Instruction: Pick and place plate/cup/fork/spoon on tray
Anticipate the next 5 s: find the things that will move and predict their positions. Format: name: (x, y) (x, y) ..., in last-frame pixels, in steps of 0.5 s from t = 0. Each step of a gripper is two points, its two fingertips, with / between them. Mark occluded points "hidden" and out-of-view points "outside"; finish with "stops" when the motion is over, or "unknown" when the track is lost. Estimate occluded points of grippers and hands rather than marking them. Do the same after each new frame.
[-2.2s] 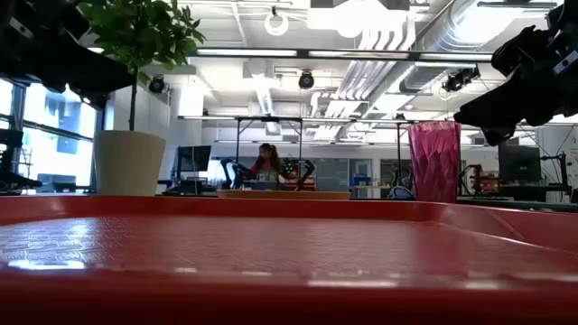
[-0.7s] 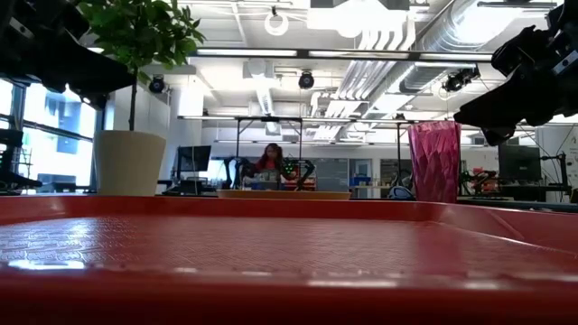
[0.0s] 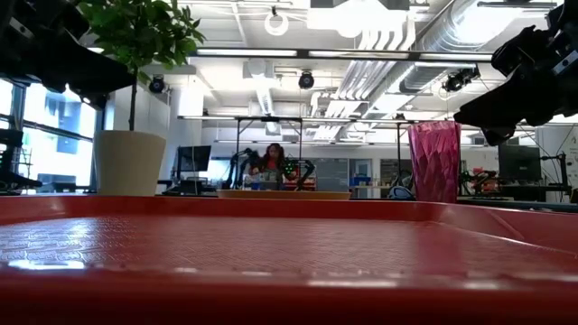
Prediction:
robot's left gripper: (130, 69)/(123, 61) (131, 69)/(124, 60) (135, 64)/(130, 51) (137, 32)/(131, 16) (136, 24)/(131, 8) stops
robot's right gripper: (460, 113)/(454, 119) (460, 113)/(454, 120) (459, 114)/(453, 119) (450, 64)/(447, 76) outside outside (520, 22)/(531, 35) outside outside outside outside

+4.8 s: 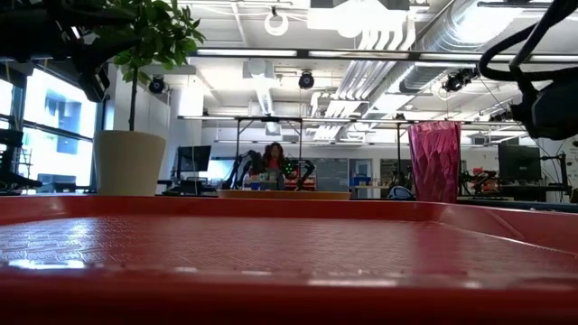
spoon with tan handle: hidden hidden (558, 201) (526, 116) (432, 49) (408, 73) (414, 133) (420, 193) (417, 212) (413, 221) (409, 230)
robot's left gripper: (137, 27)/(132, 11) (137, 27)/(132, 11) (137, 27)/(132, 11) (137, 28)/(132, 12) (137, 28)/(132, 12) (137, 33)/(132, 16) (137, 36)/(132, 20) stops
robot's right gripper: outside outside outside (513, 122)/(519, 124) (408, 69)/(413, 71) (385, 101)/(390, 104) (427, 194)/(434, 197) (398, 207)/(404, 209) (368, 195)/(374, 198) (369, 232)/(375, 234) (374, 229)/(394, 235)

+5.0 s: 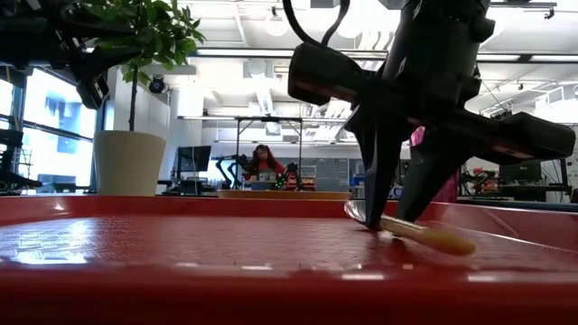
robot's left gripper: (137, 39)/(132, 24) (137, 39)/(132, 24) (135, 19)/(127, 3) outside outside (223, 21)/(219, 19) (246, 76)/(242, 77) (248, 138)/(242, 142) (249, 173)/(243, 179) (245, 189)/(240, 196) (244, 192)/(240, 195)
robot's right gripper: (374, 229)/(394, 235) (365, 216)/(394, 226) (363, 165)/(389, 175) (332, 84)/(350, 97) (332, 19)/(345, 33) outside outside outside/(358, 3) outside/(360, 6) stops

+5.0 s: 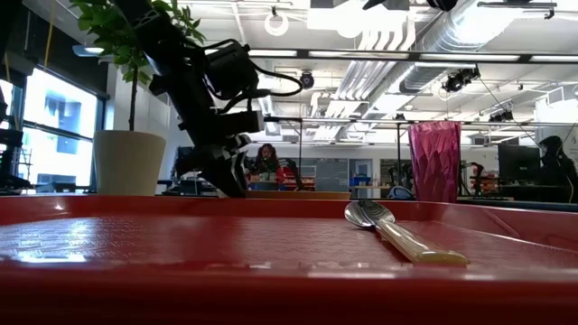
orange plate: (284, 197) (264, 193) (251, 168) (244, 126) (239, 100) (210, 95) (185, 98) (167, 105) (163, 155) (163, 211) (166, 211)
robot's left gripper: (244, 192)/(240, 195) (242, 193)/(242, 193) (237, 154)/(237, 154) (219, 97)/(219, 97) (170, 65)/(170, 65) (67, 46)/(66, 46) outside outside outside outside outside
robot's right gripper: outside/(362, 8) outside/(362, 8) outside/(362, 8) outside/(362, 8) outside/(365, 11) (359, 3)/(369, 15) stops

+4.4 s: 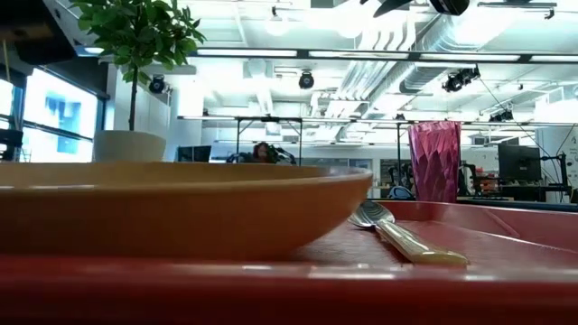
robot's left gripper: outside outside outside outside (33, 84)/outside (58, 82)/(25, 75) (95, 23)/(71, 10) (94, 7)/outside (94, 6)/outside (94, 6)/outside (98, 8)/outside
robot's right gripper: (362, 4)/(372, 16) (362, 5)/(372, 17) (362, 4)/(372, 16) outside/(381, 3) outside outside outside outside outside outside outside

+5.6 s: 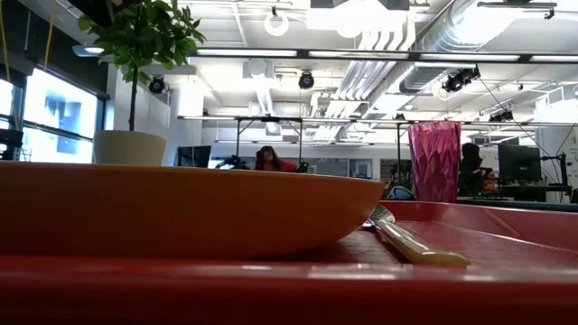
fork with pink handle: hidden (565, 171) (515, 90) (504, 160) (511, 196) (495, 218) (499, 220) (496, 229) (493, 238) stops
robot's left gripper: (104, 9)/outside (91, 34)/(73, 24) (88, 48)/(72, 42) (89, 52)/(75, 47) (95, 52)/(81, 48) (95, 52)/(82, 48) (99, 52)/(86, 48) (99, 52)/(86, 48) (99, 52)/(86, 48) (99, 52)/(85, 48) (102, 59)/(92, 56)
robot's right gripper: outside outside (483, 103)/(492, 106) (459, 168)/(470, 171) (493, 201)/(505, 203) (460, 216)/(471, 217) (472, 223)/(483, 225) (476, 224)/(490, 226) (459, 222)/(492, 227) (458, 209)/(489, 214) (480, 144)/(503, 146)

